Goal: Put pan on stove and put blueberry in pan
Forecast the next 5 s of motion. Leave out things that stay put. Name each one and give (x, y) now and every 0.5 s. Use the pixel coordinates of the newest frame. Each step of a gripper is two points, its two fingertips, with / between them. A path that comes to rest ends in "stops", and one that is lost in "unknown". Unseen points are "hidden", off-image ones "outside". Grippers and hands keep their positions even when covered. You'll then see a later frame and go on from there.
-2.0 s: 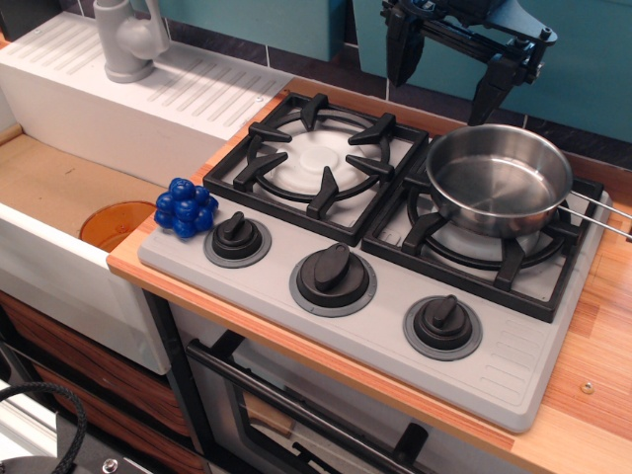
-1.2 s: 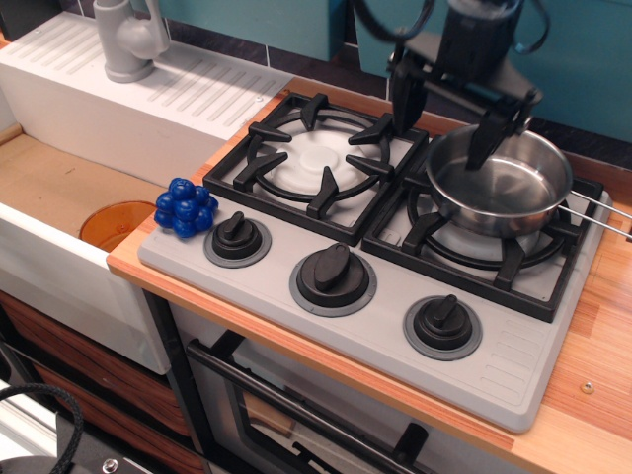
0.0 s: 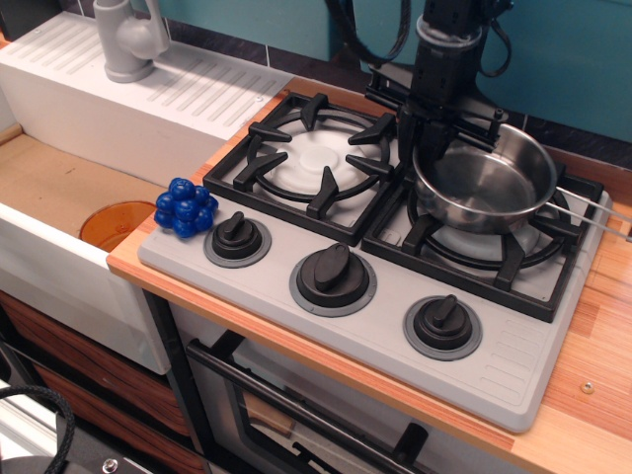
small steel pan with wire handle: (488, 179) (459, 153) (403, 101) (348, 49) (314, 61) (301, 101) (294, 129) stops
black robot gripper: (407, 164)/(425, 172) (382, 127)/(400, 134) (330, 78)/(347, 85) (279, 28)/(293, 36) (251, 45)/(265, 53) (242, 80)/(257, 88) (240, 80)/(263, 93) (232, 50)/(279, 77) (245, 43)/(295, 73) (222, 52)/(274, 84) (133, 77)/(190, 114)

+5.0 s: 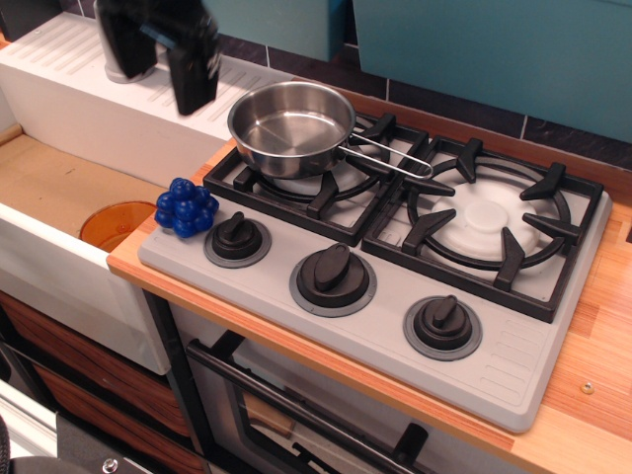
blue toy blueberry cluster: (186, 207) (186, 207) (185, 207) (184, 206) (182, 198) (176, 181) (157, 137) (189, 81) (250, 70) (272, 95) (293, 119)
black robot gripper: (133, 77)/(190, 114) (128, 143)/(185, 186) (137, 160)/(191, 200) (146, 178)/(197, 214) (150, 182)/(193, 211) (147, 172)/(184, 196) (126, 125)/(168, 150) (158, 68)/(201, 95) (216, 52)/(259, 80) (229, 64)/(278, 94) (242, 75)/(297, 109)

